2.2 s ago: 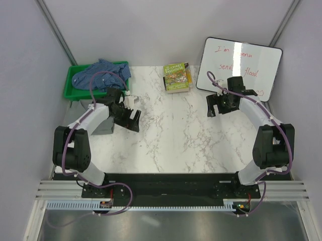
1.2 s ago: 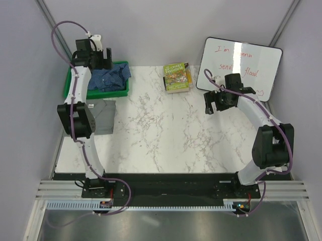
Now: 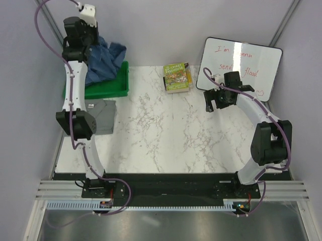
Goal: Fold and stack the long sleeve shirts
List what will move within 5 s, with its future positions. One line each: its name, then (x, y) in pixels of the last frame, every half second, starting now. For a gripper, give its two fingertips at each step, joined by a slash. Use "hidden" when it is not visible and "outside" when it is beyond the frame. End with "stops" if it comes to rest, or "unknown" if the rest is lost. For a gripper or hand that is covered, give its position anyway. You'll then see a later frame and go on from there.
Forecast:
blue checked long sleeve shirt: (102, 62) (135, 59) (170, 90) (180, 109) (180, 123) (180, 133) (179, 132) (180, 131) (183, 137) stops
robot's left gripper: (99, 33)/(99, 33) outside outside (158, 103)/(167, 113) (125, 114)/(135, 117) (127, 128)/(136, 127) (134, 127)/(134, 127) (150, 89)/(150, 89) (186, 118)/(186, 119) (133, 113)/(138, 116) (132, 127)/(137, 126)
robot's right gripper: (207, 110)/(220, 105) (207, 103)/(221, 98) (210, 98)/(224, 94) (218, 113)/(232, 106) (184, 129)/(190, 117) (156, 121)/(161, 108) (167, 112)/(167, 112) (175, 145)/(175, 134) (204, 104)/(215, 94) (182, 113)/(188, 104) (166, 114)/(171, 105)

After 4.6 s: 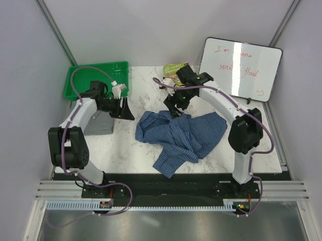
blue checked long sleeve shirt: (182, 138) (182, 138) (180, 141) (183, 142) (185, 142) (187, 143) (187, 143) (187, 143) (187, 143) (187, 143) (188, 139)
robot's left gripper: (129, 118)/(135, 119) (134, 128)/(139, 126) (142, 112)/(142, 112) (200, 113)/(200, 113) (175, 118)/(180, 129) (165, 130)/(169, 139) (177, 143)/(177, 143) (164, 139)/(166, 143) (155, 142)/(157, 146) (153, 144)/(156, 148) (155, 138)/(161, 144)
robot's right gripper: (172, 117)/(178, 108) (166, 116)/(171, 108) (173, 126)/(173, 126) (240, 97)/(253, 92) (220, 120)/(229, 114) (208, 129)/(216, 125) (203, 133)/(209, 120) (191, 131)/(192, 124) (186, 136)/(186, 128) (187, 128)/(187, 128) (186, 105)/(186, 105)

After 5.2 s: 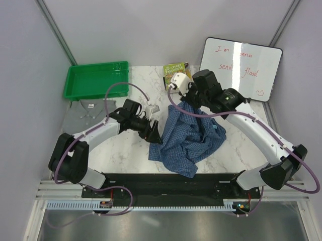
blue checked long sleeve shirt: (189, 138) (189, 135) (194, 136) (198, 137) (200, 137) (200, 137) (201, 136) (205, 129) stops
robot's left gripper: (156, 138)/(162, 143) (160, 139)/(166, 145) (190, 142)/(190, 142) (179, 135)/(180, 146) (167, 129)/(171, 139) (169, 122)/(173, 132) (171, 141)/(171, 141) (183, 141)/(182, 153) (178, 114)/(181, 127) (182, 118)/(181, 125) (198, 153)/(198, 153)
robot's right gripper: (188, 98)/(188, 98) (191, 90)/(191, 90) (209, 86)/(209, 86) (226, 91)/(226, 91) (225, 92)/(225, 92) (222, 91)/(222, 91) (221, 86)/(221, 86) (221, 77)/(221, 77) (222, 78)/(222, 78) (221, 81)/(221, 81) (223, 77)/(223, 77)

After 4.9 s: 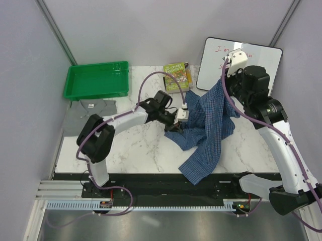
blue checked long sleeve shirt: (206, 128) (207, 127) (209, 126) (210, 126) (203, 131) (196, 137) (191, 141) (187, 142) (183, 143) stops
robot's left gripper: (184, 134)/(184, 134) (196, 141)/(195, 155) (185, 123)/(193, 134) (175, 121)/(175, 121) (156, 110)/(156, 110) (141, 115)/(146, 124) (154, 136)/(159, 150) (156, 144)/(156, 144) (129, 115)/(129, 115) (118, 113)/(124, 117) (130, 132)/(133, 137)
robot's right gripper: (223, 79)/(223, 79) (225, 74)/(225, 74) (229, 69)/(229, 69) (239, 64)/(239, 64) (243, 76)/(243, 76) (225, 94)/(225, 94) (224, 94)/(224, 94) (227, 96)/(227, 96) (227, 98)/(227, 98) (224, 106)/(236, 101) (226, 130)/(229, 130)

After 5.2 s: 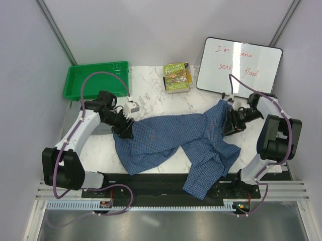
robot's left gripper: (129, 132)/(133, 138) (129, 133)/(133, 139) (128, 132)/(132, 138) (128, 132)/(132, 137) (130, 133)/(133, 138) (129, 133)/(133, 138) (131, 135)/(135, 141) (134, 138)/(137, 144) (134, 137)/(137, 144) (134, 139)/(137, 145) (137, 149)/(138, 155)
robot's right gripper: (222, 134)/(225, 134) (219, 136)/(223, 137) (216, 136)/(218, 137) (222, 133)/(222, 133) (223, 138)/(227, 139) (218, 142)/(220, 143) (225, 136)/(225, 136) (225, 137)/(228, 137) (221, 140)/(225, 141) (222, 139)/(222, 139) (223, 133)/(223, 133)

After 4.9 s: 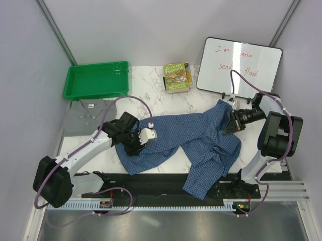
blue checked long sleeve shirt: (182, 143) (182, 143) (182, 143) (182, 136) (188, 117) (209, 97) (212, 96) (203, 115) (185, 143) (182, 138) (182, 137)
robot's left gripper: (137, 148)/(138, 154) (135, 150)/(137, 157) (136, 153)/(136, 153) (134, 108)/(134, 108) (130, 81)/(130, 81) (129, 63)/(129, 63) (88, 66)/(88, 66) (123, 57)/(123, 57) (137, 96)/(137, 96) (135, 88)/(135, 88) (135, 90)/(135, 90)
robot's right gripper: (223, 134)/(223, 134) (223, 131)/(223, 131) (223, 129)/(223, 129) (233, 92)/(233, 92) (255, 56)/(255, 56) (293, 25)/(293, 25) outside (298, 9)/(298, 9) (228, 75)/(228, 75) (223, 66)/(223, 66) (218, 80)/(229, 76)

